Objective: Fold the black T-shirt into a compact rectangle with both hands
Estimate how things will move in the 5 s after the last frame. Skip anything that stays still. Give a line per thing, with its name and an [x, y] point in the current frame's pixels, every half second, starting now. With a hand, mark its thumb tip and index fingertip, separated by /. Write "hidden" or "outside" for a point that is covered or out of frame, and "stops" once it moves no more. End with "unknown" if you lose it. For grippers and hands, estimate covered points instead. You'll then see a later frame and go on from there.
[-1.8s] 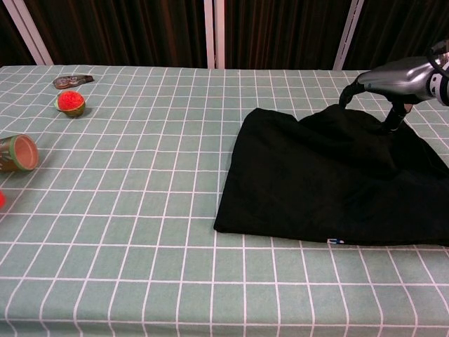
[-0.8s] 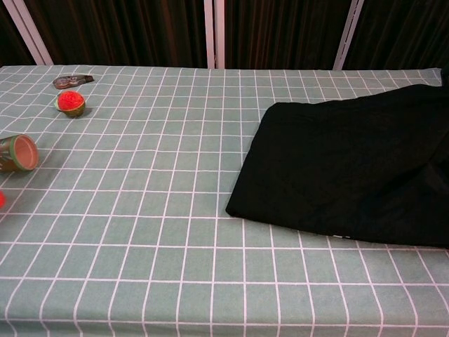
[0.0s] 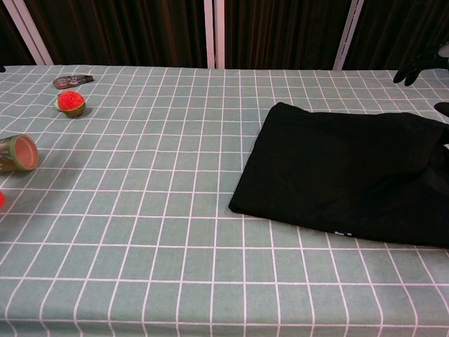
black T-shirt: [353, 174] [353, 174] [353, 174] [353, 174] [338, 175] [277, 180] [232, 184] [232, 184] [233, 184] [236, 185] [239, 186]
left robot hand: outside outside outside outside outside outside outside [73, 173]/[113, 124] [107, 187]/[148, 141] [137, 192]/[180, 145] [143, 190]/[179, 153]
right robot hand: [435, 107]/[405, 84] [448, 181]/[415, 154] [448, 202]/[418, 173] [448, 199]/[427, 167] [448, 190]/[416, 153] [399, 181]/[357, 139] [354, 178]/[314, 135] outside outside outside outside

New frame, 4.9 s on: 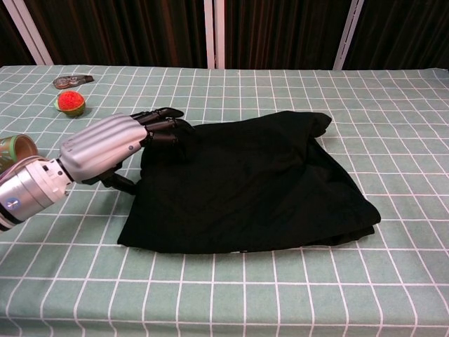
black T-shirt: [244, 186] [208, 184] [149, 173] [134, 167] [162, 172] [182, 174] [184, 176] [184, 178] [184, 178] [184, 178] [187, 182]
left robot hand: [149, 192]/[184, 154] [107, 174]/[145, 147] [42, 132]/[98, 110] [53, 106]/[109, 88] [127, 125]/[168, 110] [181, 145]/[214, 132] [197, 163]/[229, 148] [193, 153]/[230, 113] [97, 113]/[129, 54] [17, 120]/[47, 64] [5, 145]/[38, 94]
right robot hand: outside outside outside outside outside outside outside outside [428, 65]/[373, 46] [289, 81]/[240, 67] [218, 122]/[183, 110]

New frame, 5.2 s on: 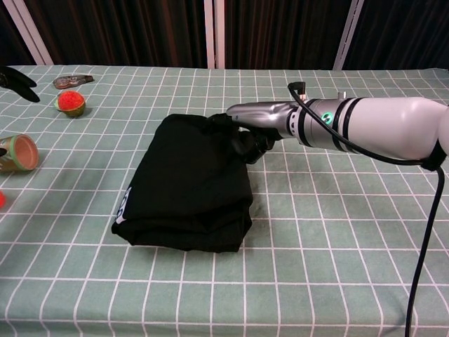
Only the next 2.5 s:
left robot hand: [6, 152]/[39, 100] [8, 148]/[40, 97] [15, 154]/[46, 104] [6, 147]/[37, 95] [0, 146]/[15, 95] outside
right robot hand: [232, 142]/[203, 129] [246, 138]/[206, 126] [277, 240]/[224, 223] [277, 166]/[224, 152] [235, 159]/[202, 146] [251, 143]/[219, 119]

